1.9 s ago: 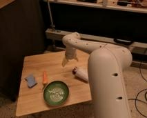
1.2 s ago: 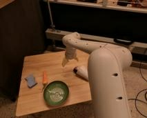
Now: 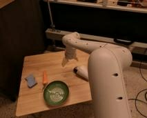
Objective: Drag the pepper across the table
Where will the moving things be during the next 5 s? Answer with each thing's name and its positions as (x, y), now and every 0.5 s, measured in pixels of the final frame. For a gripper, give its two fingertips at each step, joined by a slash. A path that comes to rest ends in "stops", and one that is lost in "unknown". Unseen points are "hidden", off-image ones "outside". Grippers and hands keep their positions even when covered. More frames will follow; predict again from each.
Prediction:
robot's right gripper: (63, 66)/(75, 61) (53, 67)/(66, 60) (44, 70)/(57, 62) (40, 75)/(53, 66) (38, 78)/(50, 69) (35, 81)/(47, 71) (35, 82)/(47, 73) (36, 82)/(49, 74) (37, 82)/(50, 74) (41, 81)/(48, 76) (42, 79)/(46, 77)

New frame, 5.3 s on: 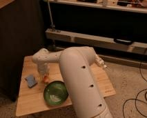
orange carrot-shaped pepper: (45, 79) (46, 76) (46, 74) (46, 72) (47, 70) (49, 67) (51, 65) (53, 64) (56, 64) (57, 65) (57, 66)
robot's right gripper: (42, 79)/(46, 76) (42, 77)/(46, 74) (42, 75)/(45, 72) (42, 73)/(45, 70) (43, 71)/(46, 68) (46, 67)/(49, 64) (48, 66)/(52, 63) (51, 65)/(54, 63) (53, 65)/(56, 63) (55, 65)/(58, 63) (55, 67)/(57, 65)

